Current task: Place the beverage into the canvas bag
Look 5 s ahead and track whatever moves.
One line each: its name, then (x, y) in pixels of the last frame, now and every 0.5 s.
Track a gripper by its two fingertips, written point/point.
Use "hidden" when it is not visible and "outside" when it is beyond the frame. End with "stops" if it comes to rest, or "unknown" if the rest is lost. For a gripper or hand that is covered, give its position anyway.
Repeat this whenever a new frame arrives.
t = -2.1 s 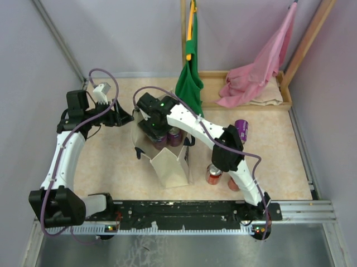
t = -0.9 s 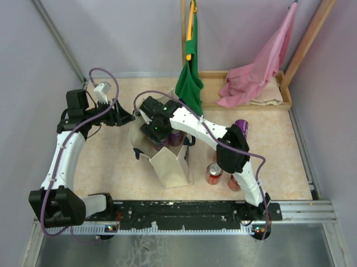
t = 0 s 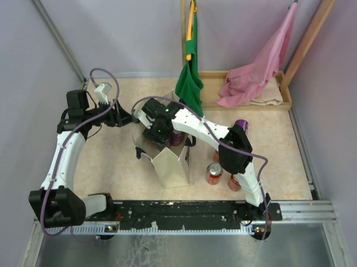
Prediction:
purple soda can: (163, 142) (163, 142) (163, 142) (163, 142) (166, 143) (166, 143) (166, 142) (166, 142) (167, 144) (168, 148) (169, 153)
robot's right gripper: (161, 145)/(167, 134) (161, 145)/(167, 133) (161, 145)/(167, 133) (161, 145)/(167, 134) (161, 146)/(168, 131) (162, 144)/(169, 129) (161, 143)/(168, 127) (161, 143)/(168, 127) (161, 144)/(168, 129) (160, 143)/(168, 127) (161, 140)/(169, 123)

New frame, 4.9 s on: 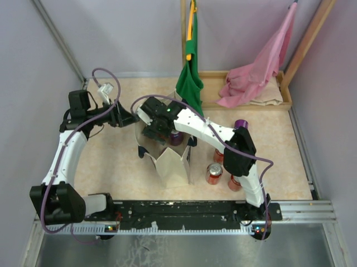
purple soda can: (168, 152) hidden hidden hidden hidden hidden hidden hidden (178, 140) (181, 128) (233, 116)
robot's right gripper: (161, 141)/(169, 125) (160, 139)/(169, 126) (157, 149)/(169, 139) (169, 154)/(182, 144) (167, 160)/(181, 149) (170, 159)/(183, 148) (172, 159)/(181, 152) (171, 155)/(181, 146) (168, 139)/(179, 131) (168, 121)/(182, 113) (225, 99)/(242, 100)

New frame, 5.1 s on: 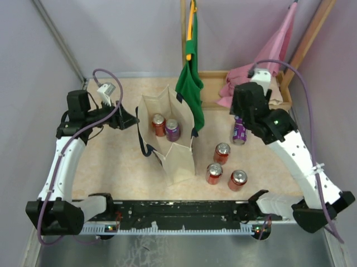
purple soda can: (242, 115) (256, 150) (253, 156) stops
robot's right gripper: (237, 103)/(254, 105) (253, 143)/(266, 148) (247, 150)/(260, 156) (245, 154)/(261, 160) (244, 152)/(262, 159) (246, 146)/(264, 154) (246, 144)/(265, 152) (246, 144)/(265, 152) (244, 130)/(262, 137) (218, 140)/(236, 141) (216, 150)/(235, 150)

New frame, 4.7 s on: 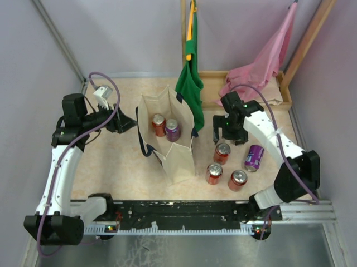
red soda can: (221, 154) (221, 154) (219, 118) (201, 102) (164, 119) (162, 124) (173, 136) (178, 141) (179, 143) stops
robot's left gripper: (129, 119)/(137, 122) (129, 119)/(138, 123) (129, 119)/(138, 123) (129, 119)/(138, 122) (130, 116)/(138, 119) (129, 108)/(138, 110) stops
robot's right gripper: (216, 143)/(235, 144) (214, 153)/(232, 152) (217, 139)/(231, 139) (199, 94)/(214, 93) (161, 121)/(174, 115) (157, 125)/(169, 118) (168, 138)/(178, 130) (173, 148)/(184, 140) (174, 149)/(185, 141) (172, 150)/(188, 137) (164, 127)/(181, 115)

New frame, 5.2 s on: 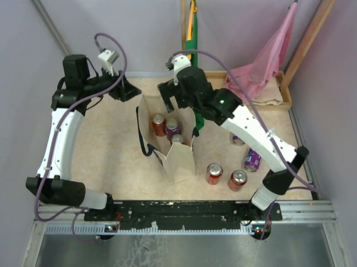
red soda can: (214, 174) (214, 174) (214, 174) (214, 174) (214, 174) (214, 174) (213, 151) (212, 97) (162, 86) (159, 95) (157, 121)
robot's left gripper: (133, 86)/(142, 91) (204, 114)/(202, 132) (226, 156)/(219, 172) (227, 162)/(221, 180) (218, 161)/(214, 179) (215, 166)/(213, 180) (219, 158)/(217, 173) (199, 86)/(206, 103) (150, 80)/(161, 93) (151, 83)/(159, 95) (152, 108)/(154, 121)
robot's right gripper: (166, 100)/(188, 89) (235, 108)/(259, 117) (259, 134)/(278, 149) (265, 136)/(284, 150) (263, 135)/(283, 148) (263, 135)/(282, 148) (262, 135)/(282, 148) (261, 136)/(281, 149) (252, 117)/(274, 126) (247, 107)/(269, 114) (241, 104)/(262, 109)

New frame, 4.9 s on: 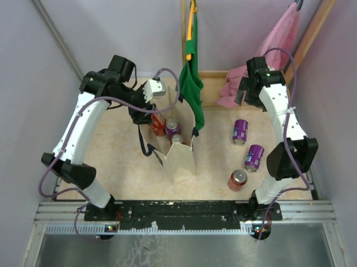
red soda can: (157, 121) (158, 126) (159, 131) (160, 136) (161, 141) (162, 142) stops
robot's left gripper: (149, 109)/(153, 122) (160, 118)/(160, 130) (157, 123)/(157, 136) (161, 126)/(161, 138) (159, 132)/(161, 143) (160, 132)/(163, 144) (160, 133)/(163, 145) (159, 130)/(163, 144) (157, 117)/(164, 133) (134, 84)/(150, 93) (130, 85)/(146, 88)
robot's right gripper: (242, 104)/(263, 110) (242, 112)/(263, 117) (242, 112)/(263, 119) (242, 111)/(263, 118) (242, 113)/(263, 120) (242, 113)/(262, 119) (242, 116)/(263, 123) (243, 116)/(263, 123) (242, 119)/(263, 127) (240, 121)/(259, 127) (233, 150)/(253, 155)

